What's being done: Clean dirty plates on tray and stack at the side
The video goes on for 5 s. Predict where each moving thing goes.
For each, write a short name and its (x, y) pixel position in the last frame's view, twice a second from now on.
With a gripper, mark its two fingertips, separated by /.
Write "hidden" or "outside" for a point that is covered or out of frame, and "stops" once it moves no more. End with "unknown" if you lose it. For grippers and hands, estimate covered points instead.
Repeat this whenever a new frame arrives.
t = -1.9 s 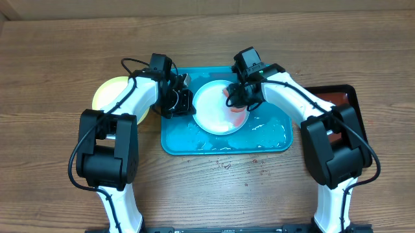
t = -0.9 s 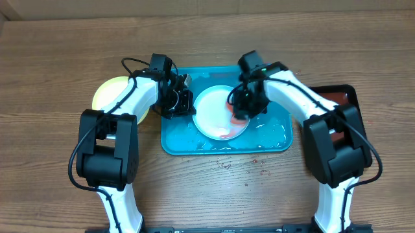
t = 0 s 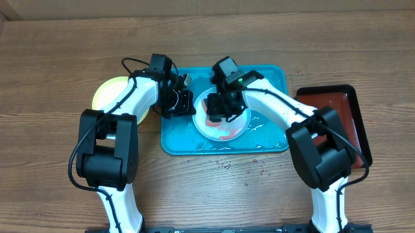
pale blue plate: (222, 113) (222, 113) (222, 113) (222, 113) (222, 113) (222, 114) (218, 107) (207, 90) (198, 76) (186, 59) (185, 55)
red and dark green sponge: (212, 113) (242, 107) (222, 120) (227, 111) (233, 108) (238, 109) (248, 101) (266, 79) (276, 66) stops
robot's left gripper: (195, 112)/(195, 112) (195, 112)/(195, 112) (195, 112)/(195, 112) (195, 112)/(195, 112) (196, 112)/(196, 112) (197, 110)/(201, 110) (198, 110)/(198, 110) (183, 88)/(183, 88) (175, 68)/(175, 68) (170, 59)/(170, 59) (171, 58)/(171, 58)
robot's right gripper: (214, 114)/(214, 114) (245, 107)/(245, 107) (221, 119)/(221, 119) (218, 109)/(218, 109) (248, 108)/(248, 108) (242, 109)/(242, 109) (236, 108)/(237, 108) (266, 70)/(266, 70) (278, 69)/(278, 69) stops

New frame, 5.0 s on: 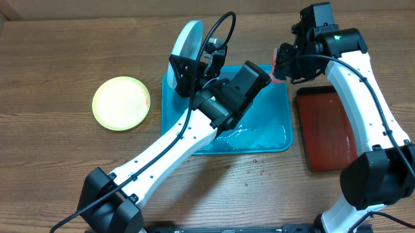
pale blue plate: (185, 55) (191, 61) (166, 71) (131, 89) (122, 99) stops
red and dark green sponge: (278, 67) (277, 68) (277, 68) (277, 69) (277, 69) (277, 69) (277, 69) (282, 72) (306, 86) (334, 106) (329, 112)
robot's left gripper: (171, 58)/(171, 58) (176, 62)/(176, 62) (158, 80)/(158, 80) (102, 103)/(102, 103) (91, 114)/(92, 114) (99, 115)/(100, 114) (95, 114)/(105, 106) (86, 100)/(101, 91) (135, 85)/(155, 83) (144, 81)/(166, 80) (143, 81)/(167, 80)
robot's right gripper: (279, 70)/(279, 70) (279, 71)/(279, 71) (279, 72)/(279, 72) (279, 72)/(279, 72) (279, 72)/(279, 72) (279, 72)/(279, 72) (279, 73)/(279, 73) (280, 75)/(280, 75) (322, 84)/(322, 84) (333, 111)/(333, 111) (321, 114)/(332, 120)

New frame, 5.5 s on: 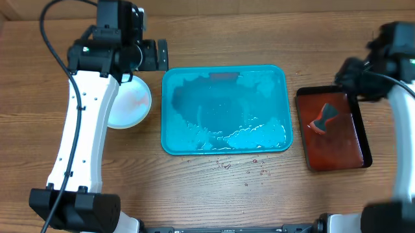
robot's left gripper: (129, 56)/(164, 54) (129, 57)/(164, 55) (129, 57)/(164, 55) (129, 57)/(164, 55) (129, 57)/(164, 55) (129, 57)/(164, 55) (129, 57)/(164, 55) (126, 56)/(162, 55) (97, 58)/(139, 57) (99, 119)/(137, 118) (111, 135)/(147, 136)
robot's right gripper: (338, 75)/(358, 86) (361, 77)/(402, 96) (364, 85)/(407, 104) (358, 94)/(401, 104) (317, 124)/(352, 126) (309, 129)/(341, 131) stops

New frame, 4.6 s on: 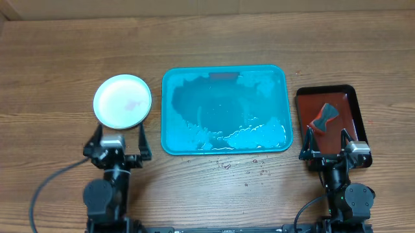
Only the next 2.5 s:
robot's left gripper: (103, 125)/(141, 124) (112, 136)/(148, 137) stops

